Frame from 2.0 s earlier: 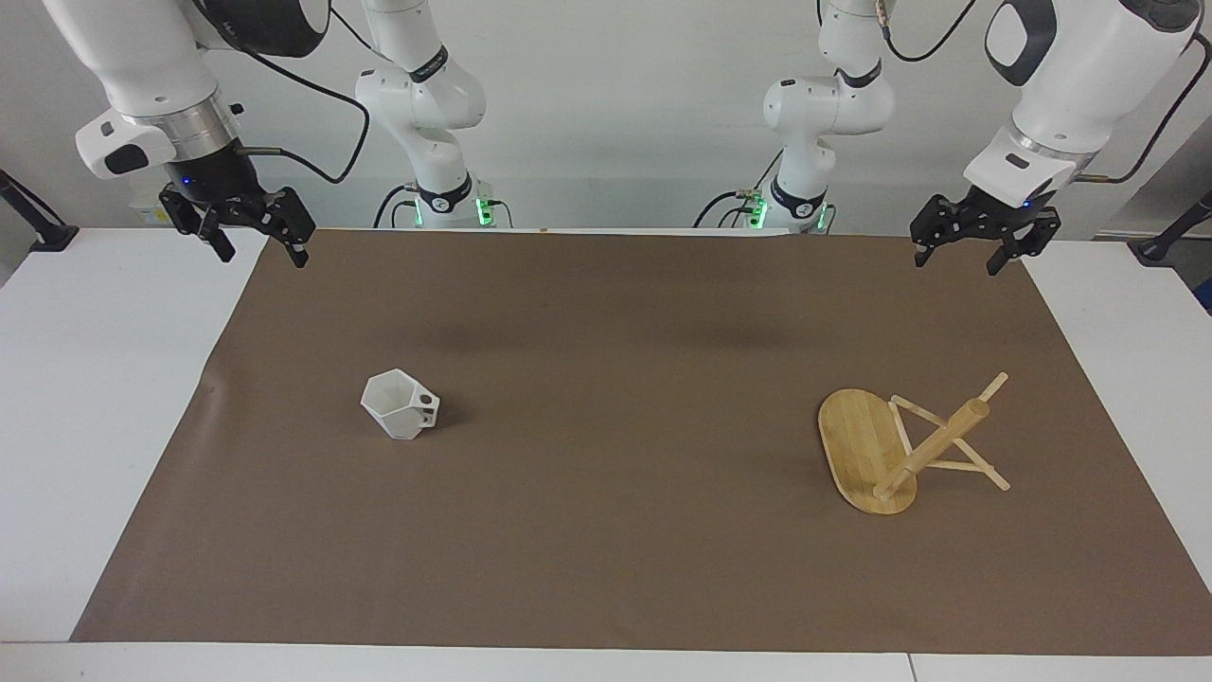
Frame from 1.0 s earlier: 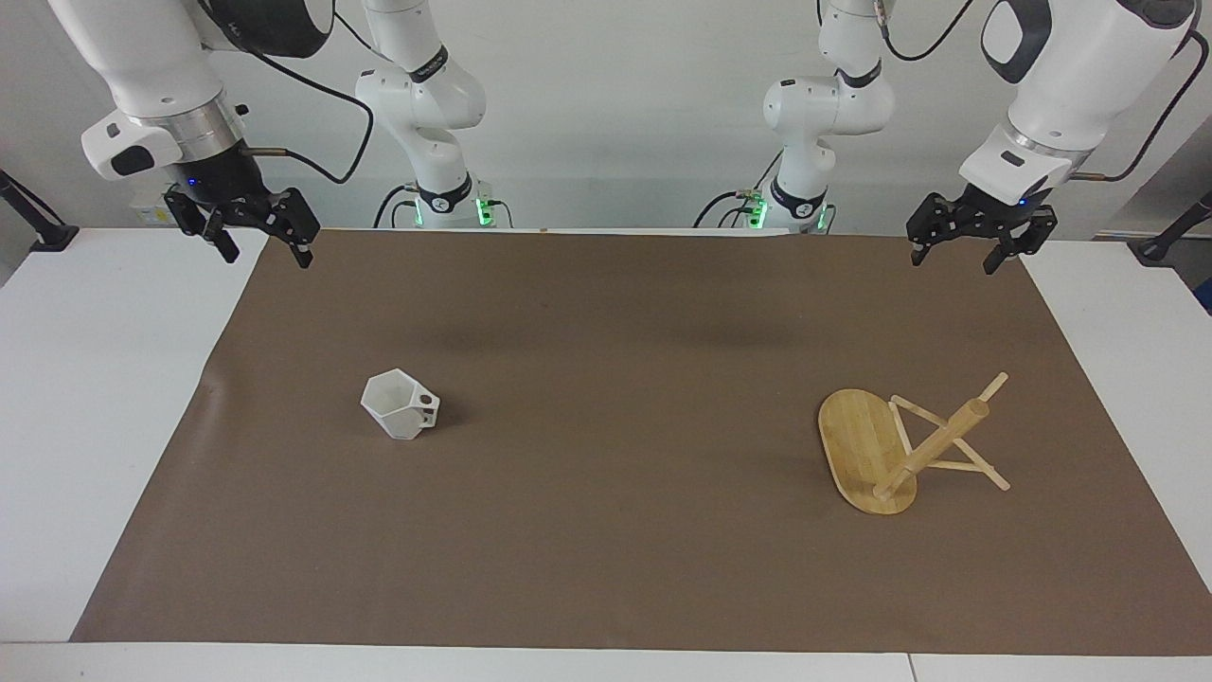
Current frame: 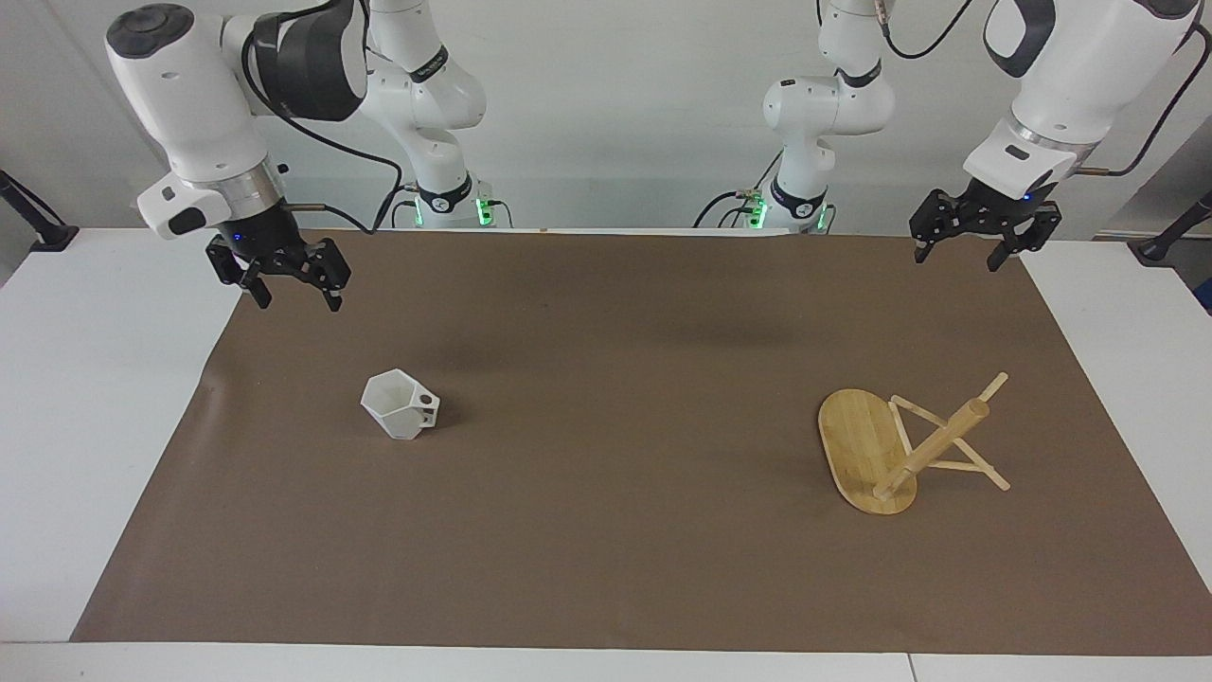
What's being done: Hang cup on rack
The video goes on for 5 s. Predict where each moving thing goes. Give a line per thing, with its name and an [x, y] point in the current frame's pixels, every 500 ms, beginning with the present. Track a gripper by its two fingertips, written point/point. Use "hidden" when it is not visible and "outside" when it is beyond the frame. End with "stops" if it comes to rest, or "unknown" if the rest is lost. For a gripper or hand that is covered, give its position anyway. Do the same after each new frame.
white hexagonal cup: [400, 404] [400, 404] [400, 404] [400, 404] [400, 404] [401, 404] [404, 405] [413, 383] [433, 324] [448, 301] [584, 213]
robot's left gripper: [924, 257]/[992, 264] [924, 257]/[992, 264] [924, 258]/[992, 264] [924, 258]/[993, 265] [923, 258]/[992, 265] [919, 258]/[988, 265] [919, 258]/[988, 265] [919, 258]/[988, 265] [904, 251]/[972, 269] [872, 236]/[927, 278] [828, 221]/[866, 273]
robot's right gripper: [290, 331]/[352, 333] [308, 365]/[366, 367] [321, 391]/[377, 393] [332, 397]/[386, 401] [340, 404]/[391, 408] [360, 409]/[383, 411] [376, 410]/[379, 411] [375, 395]/[378, 395] [400, 318]/[404, 317] [466, 282]/[469, 281] [561, 231]/[564, 229]

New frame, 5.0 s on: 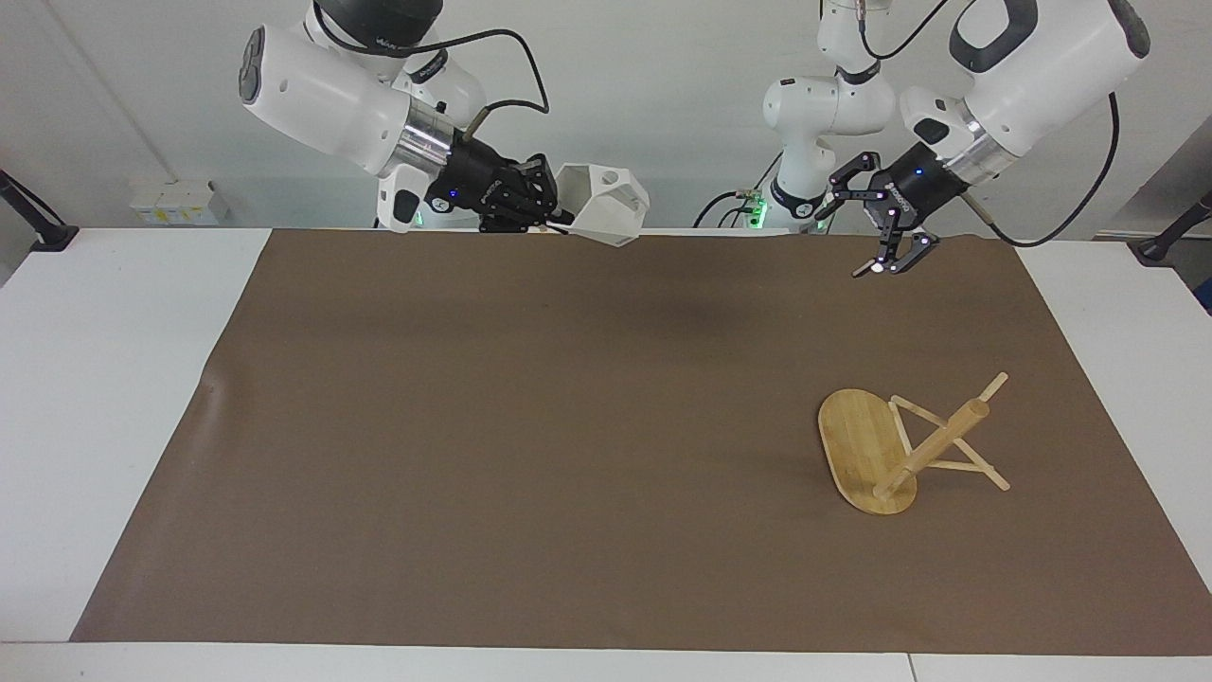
white hexagonal cup: [600, 203] [657, 180] [697, 182] [700, 183] stops
robot's left gripper: [822, 220]/[857, 272] [751, 196]/[771, 250] [727, 184]/[744, 238] [718, 172]/[735, 228] [706, 171]/[727, 227] [704, 171]/[726, 228] [702, 170]/[725, 227] [703, 170]/[725, 227] [703, 170]/[725, 227] [704, 171]/[726, 226] [706, 183]/[723, 224]
robot's right gripper: [569, 226]/[572, 224] [635, 206]/[637, 204] [669, 205]/[672, 203] stops

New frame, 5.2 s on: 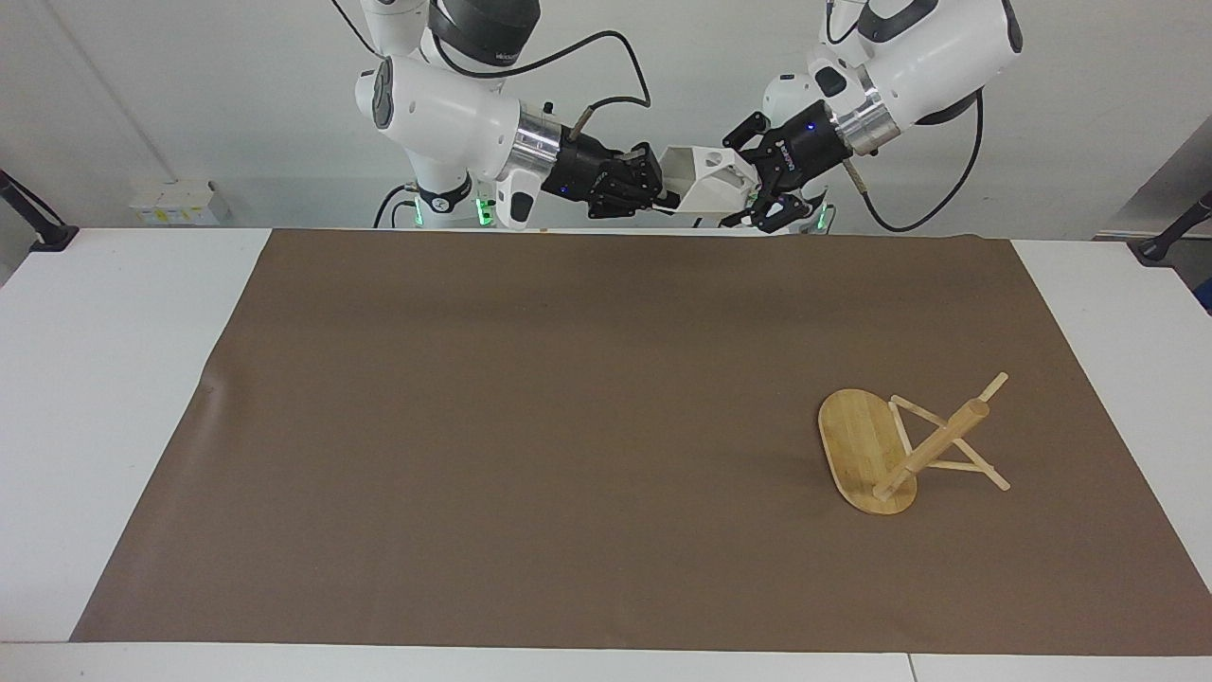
white hexagonal cup: [708, 182] [710, 182] [711, 184] [725, 200] [755, 231] [779, 266] [809, 303] [828, 350] [849, 389] [860, 405] [869, 416]
robot's left gripper: [706, 183]/[723, 224] [709, 183]/[725, 224] [710, 184]/[728, 225] [726, 195]/[744, 235] [761, 227]/[788, 263] [778, 255]/[814, 284] [798, 273]/[839, 294] [804, 335]/[848, 352] [818, 374]/[862, 385] [822, 384]/[864, 393] [827, 400]/[866, 407]
robot's right gripper: [675, 206]/[678, 204] [677, 206]/[680, 204] [674, 209]/[683, 202] [651, 220]/[691, 185] [604, 252]/[652, 215] [426, 305]/[489, 277] [299, 309]/[369, 294] [271, 292]/[343, 289] [249, 278]/[319, 278] [245, 271]/[315, 269] [243, 268]/[314, 266]

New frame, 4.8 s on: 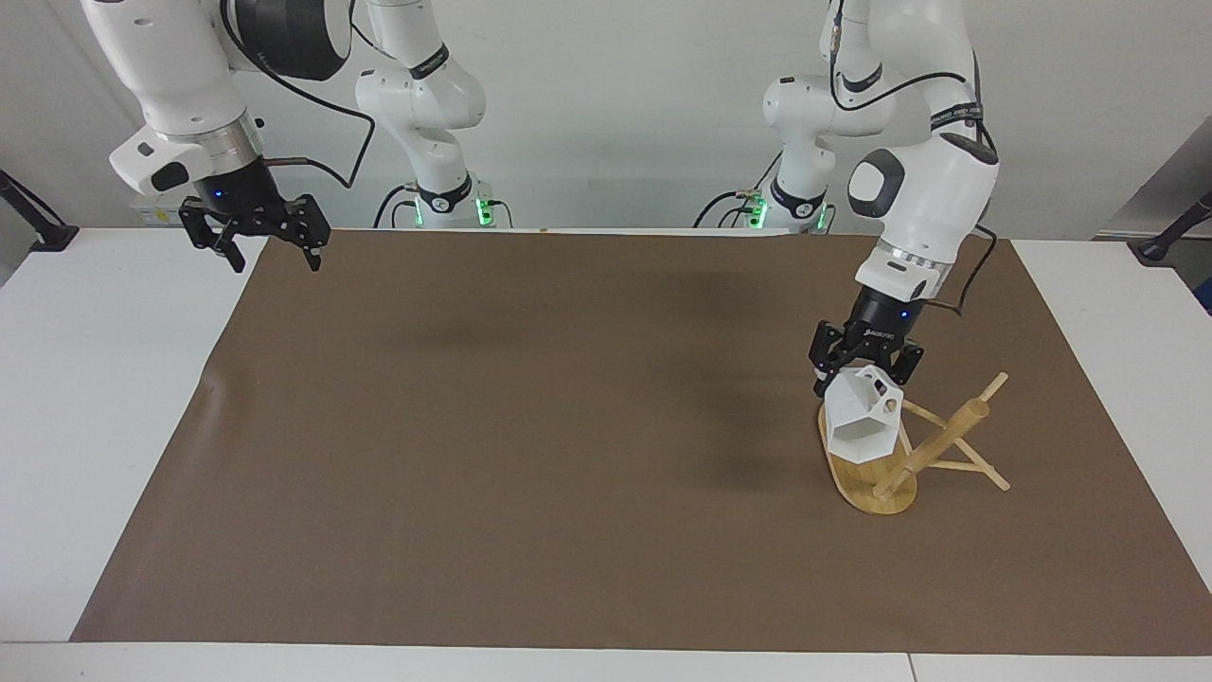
white hexagonal cup: [864, 413] [878, 422] [886, 426] [893, 432] [901, 444] stops
robot's left gripper: [822, 395]/[863, 402] [837, 405]/[875, 411] [846, 407]/[881, 410] [853, 403]/[885, 404] [855, 378]/[905, 384] [883, 300]/[948, 304] [876, 251]/[942, 257] [893, 240]/[963, 248] [896, 249]/[966, 257] [903, 251]/[974, 258] [909, 253]/[980, 258]

